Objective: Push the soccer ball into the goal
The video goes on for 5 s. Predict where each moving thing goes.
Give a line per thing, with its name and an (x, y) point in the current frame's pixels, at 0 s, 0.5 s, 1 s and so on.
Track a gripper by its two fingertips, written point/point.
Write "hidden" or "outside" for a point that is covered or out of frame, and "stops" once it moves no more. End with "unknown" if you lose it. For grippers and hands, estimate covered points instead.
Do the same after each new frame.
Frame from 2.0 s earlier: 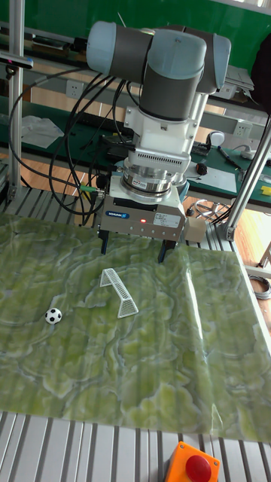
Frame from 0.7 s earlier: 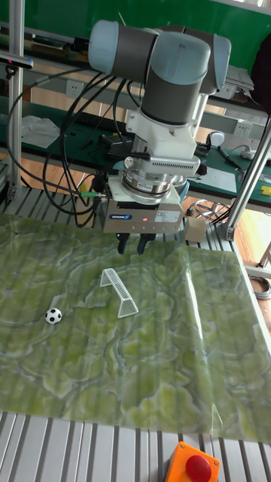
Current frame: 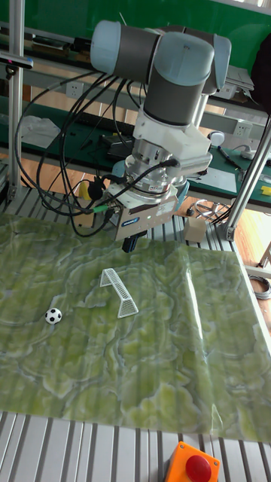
robot gripper: (126, 252)/(130, 251) (128, 252)/(133, 250) (131, 251)/(136, 250) (132, 251)/(137, 251) (133, 252)/(138, 251) (133, 252)/(138, 251) (133, 252)/(138, 251) (110, 251)/(115, 250) (80, 249)/(86, 249) (50, 248)/(57, 247) (41, 256)/(48, 255)

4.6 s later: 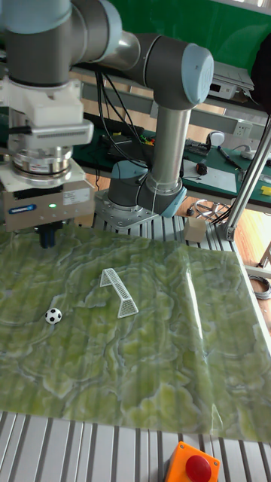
robot gripper: (44, 248)/(51, 247) (41, 258)/(47, 258) (37, 269)/(44, 268) (37, 270)/(43, 269) (37, 271)/(43, 270) (36, 272)/(43, 271) (38, 276)/(45, 276) (40, 281)/(47, 281) (44, 283)/(51, 283) (38, 301)/(45, 300) (24, 329)/(31, 328)

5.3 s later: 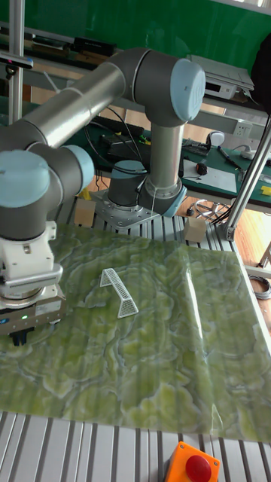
small soccer ball: (53, 316) (53, 316) (53, 316) (53, 316) (53, 316) (53, 316) (53, 316) (53, 316) (54, 315) (57, 313) (60, 311)
robot gripper: (17, 345)/(23, 344) (8, 341)/(15, 340) (11, 340)/(18, 339) (15, 339)/(21, 338) (17, 337)/(24, 336) (20, 331)/(27, 330) (26, 328)/(32, 327) (32, 325)/(38, 325) (36, 323)/(42, 323) (41, 322)/(47, 322) (47, 322)/(52, 321)

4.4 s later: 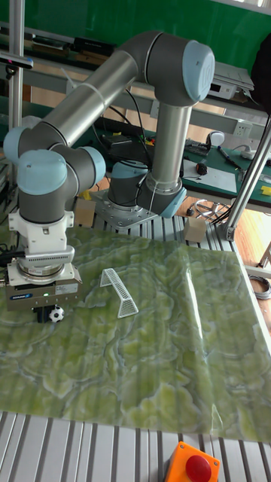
small soccer ball: (56, 314) (60, 311) (63, 309) (66, 307) (69, 305) (72, 303) (76, 303) (80, 302) (88, 299) (97, 295) (99, 294)
robot gripper: (40, 322)/(46, 322) (46, 322)/(51, 321) (51, 321)/(57, 321) (53, 319)/(59, 319) (55, 316)/(60, 315) (58, 313)/(63, 313) (62, 313)/(67, 313) (66, 313)/(72, 312) (66, 313)/(71, 312) (64, 312)/(70, 311) (68, 311)/(73, 310)

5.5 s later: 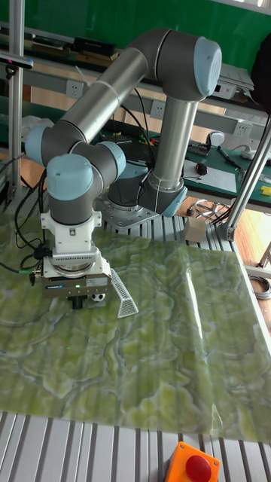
robot gripper: (75, 309)/(80, 308) (68, 309)/(74, 308) (62, 308)/(68, 308) (57, 310)/(63, 310) (54, 312)/(59, 312) (58, 313)/(64, 312) (62, 313)/(68, 312) (70, 313)/(76, 313) (73, 314)/(78, 313) stops

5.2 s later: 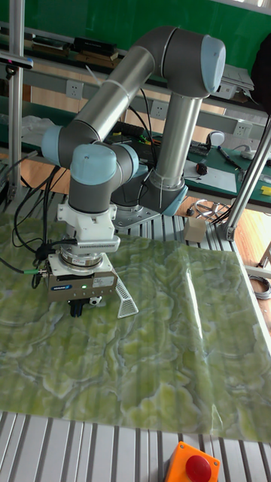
small soccer ball: (94, 298) (94, 298) (94, 298) (94, 298) (96, 297) (103, 294) (110, 290) (113, 288) (102, 288) (92, 288) (83, 288)
robot gripper: (73, 316)/(79, 316) (72, 308)/(78, 308) (71, 299)/(77, 298) (77, 302)/(82, 301) (83, 304)/(88, 304) (88, 304)/(93, 303) (93, 303)/(98, 303) (93, 303)/(98, 302) (79, 302)/(85, 301) (65, 302)/(71, 301) (54, 301)/(60, 300)

